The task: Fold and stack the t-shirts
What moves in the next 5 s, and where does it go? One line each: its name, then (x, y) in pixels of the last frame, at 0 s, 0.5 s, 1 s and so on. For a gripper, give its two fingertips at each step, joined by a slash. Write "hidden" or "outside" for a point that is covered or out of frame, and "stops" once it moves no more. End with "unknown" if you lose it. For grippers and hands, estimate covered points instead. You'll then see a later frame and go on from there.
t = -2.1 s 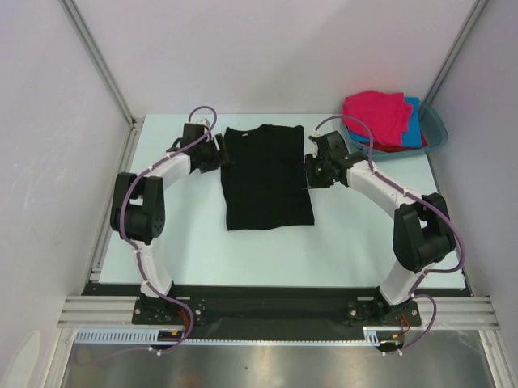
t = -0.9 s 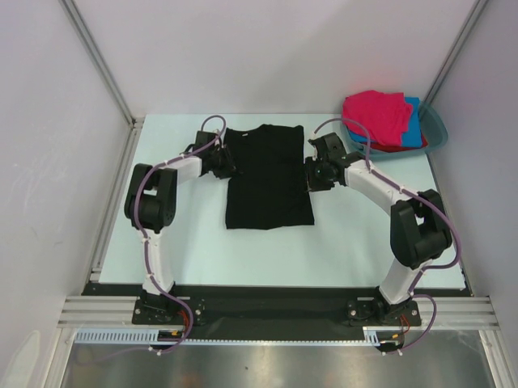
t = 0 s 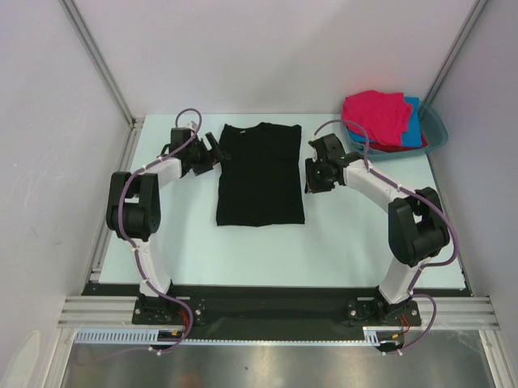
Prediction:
robot's left gripper: (213, 167)/(229, 157) (216, 153)/(232, 144) (222, 150)/(237, 141) (232, 150)/(245, 143) (205, 152)/(224, 142) (208, 191)/(226, 180) (214, 213)/(231, 203) (220, 216)/(236, 206) (223, 222)/(236, 214) (230, 225)/(230, 225) (228, 232)/(228, 232)
robot's right gripper: (307, 191)/(313, 191) (308, 192)/(314, 192) (309, 194)/(315, 193) (309, 195)/(315, 195) (311, 194)/(317, 194) (310, 201)/(321, 202) (299, 215)/(309, 218) (294, 217)/(304, 221) (297, 218)/(300, 219) (299, 219)/(299, 219) (304, 217)/(304, 218)

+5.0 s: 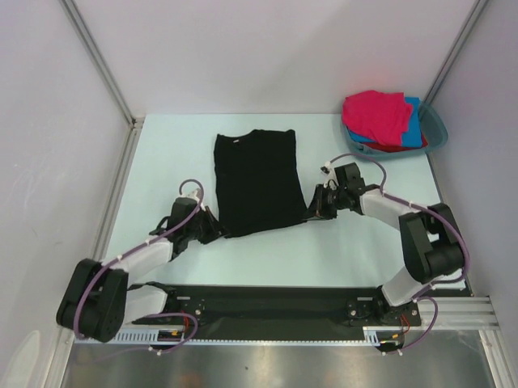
black t-shirt: (258, 183) (264, 197) (269, 207) (270, 199) (271, 191) (273, 186) (272, 181) stops
robot's left gripper: (228, 232)/(228, 232) (223, 241)/(223, 241) (218, 236)/(218, 236) (222, 217)/(222, 217) (232, 181)/(233, 181) (242, 158)/(242, 158) (250, 148)/(250, 148) (237, 151)/(253, 144) (238, 147)/(252, 140) (256, 151)/(267, 144) (263, 149)/(272, 142)
robot's right gripper: (304, 217)/(304, 218) (305, 237)/(305, 237) (300, 254)/(300, 254) (308, 218)/(308, 218) (312, 193)/(313, 193) (310, 175)/(310, 175) (313, 174)/(313, 174) (316, 168)/(326, 168) (316, 151)/(325, 151) (292, 167)/(295, 167) (293, 167)/(295, 167)

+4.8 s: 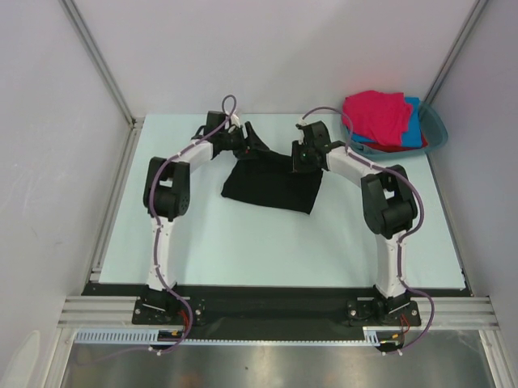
black t-shirt: (273, 179) (273, 179) (273, 179) (273, 179) (273, 179) (282, 183) (285, 188) (285, 189) stops
robot's left gripper: (259, 157)/(269, 150) (264, 143)/(273, 136) (236, 151)/(251, 145) (223, 176)/(241, 170) (229, 181)/(246, 175) (256, 190)/(271, 186) (245, 211)/(262, 204) (228, 208)/(247, 199) (237, 226)/(255, 218) (242, 226)/(260, 218) (243, 225)/(261, 217)
robot's right gripper: (290, 170)/(293, 170) (301, 159)/(304, 159) (317, 153)/(331, 153) (311, 182)/(331, 184) (304, 187)/(322, 191) (296, 178)/(312, 182) (310, 177)/(329, 179) (327, 167)/(349, 169) (321, 186)/(342, 188) (322, 194)/(327, 195) (324, 207)/(337, 211)

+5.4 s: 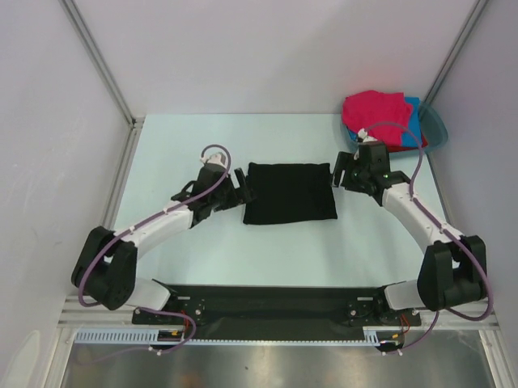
robot's left gripper: (233, 202)/(254, 195) (237, 174)/(259, 167) (246, 179)/(266, 170) (243, 176)/(264, 168) (226, 140)/(253, 136) (226, 149)/(254, 146) (226, 140)/(255, 140) (219, 137)/(249, 137) stops
robot's right gripper: (330, 181)/(349, 185) (322, 174)/(342, 176) (321, 177)/(340, 179) (321, 176)/(341, 178) (298, 171)/(326, 167) (300, 169)/(329, 167) (305, 162)/(335, 160) stops

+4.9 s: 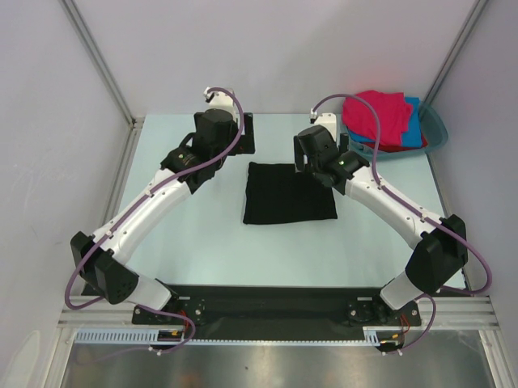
robot's left gripper: (219, 135)/(250, 136) (220, 136)/(251, 137) (228, 130)/(260, 131) (227, 128)/(260, 130) (229, 115)/(262, 117) (209, 125)/(242, 127) (178, 143)/(210, 140) (178, 149)/(209, 147) (180, 150)/(211, 148) (191, 168)/(219, 165) (223, 192)/(245, 187)
robot's right gripper: (306, 160)/(335, 159) (306, 160)/(336, 159) (313, 158)/(342, 157) (316, 157)/(346, 155) (321, 148)/(352, 147) (347, 138)/(380, 140) (357, 149)/(392, 151) (353, 157)/(387, 159) (354, 157)/(388, 159) (349, 162)/(382, 163) (343, 169)/(375, 169)

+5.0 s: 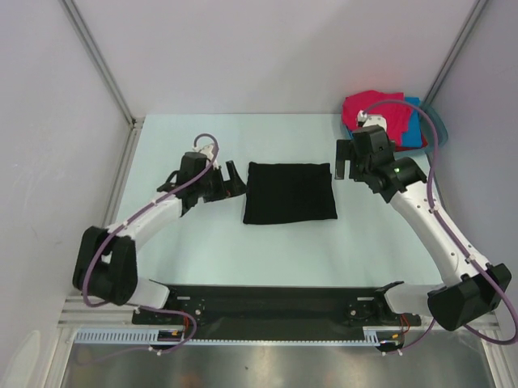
black t-shirt: (290, 193) (290, 193) (292, 192) (284, 175) (252, 135) (216, 113) (177, 130) (169, 132) stops
robot's left gripper: (225, 194)/(247, 189) (241, 205)/(258, 199) (257, 194)/(270, 188) (284, 194)/(284, 194) (283, 144)/(283, 144) (193, 111)/(193, 111) (156, 130)/(156, 130) (148, 140)/(148, 140) (144, 141)/(144, 141) (129, 148)/(149, 136) (150, 114)/(173, 104)
robot's right gripper: (343, 169)/(375, 169) (342, 168)/(373, 168) (342, 168)/(373, 168) (343, 168)/(374, 168) (342, 170)/(374, 170) (341, 171)/(372, 171) (339, 173)/(369, 173) (336, 175)/(366, 174) (335, 176)/(365, 176) (335, 176)/(365, 175) (327, 176)/(356, 176)

